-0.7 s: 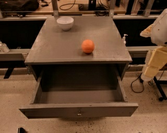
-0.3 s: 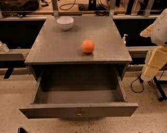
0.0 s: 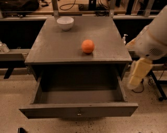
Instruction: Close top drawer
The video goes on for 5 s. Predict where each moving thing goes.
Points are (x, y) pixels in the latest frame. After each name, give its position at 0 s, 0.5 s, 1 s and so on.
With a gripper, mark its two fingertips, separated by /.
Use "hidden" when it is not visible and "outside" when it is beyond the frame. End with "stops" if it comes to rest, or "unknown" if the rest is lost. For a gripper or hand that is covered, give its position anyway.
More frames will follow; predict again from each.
gray top drawer: (79, 93) (79, 93) (79, 93) (79, 93) (79, 93) (79, 93) (79, 93) (79, 93) (79, 91) (79, 88) (79, 83)
robot gripper: (126, 46)/(131, 87) (104, 70)/(105, 107) (93, 91)/(93, 113) (89, 105)/(89, 111) (88, 108)/(89, 110) (93, 112)/(93, 115) (96, 115)/(96, 117) (98, 116)/(98, 118) (100, 112)/(100, 115) (100, 106)/(100, 109) (99, 99)/(99, 101)

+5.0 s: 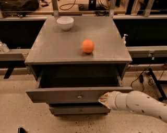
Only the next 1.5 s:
gray top drawer: (79, 83) (79, 81) (79, 78) (79, 76)
robot gripper: (99, 99)/(99, 101) (97, 93)/(97, 95) (95, 88)/(95, 90) (94, 85)/(93, 87)

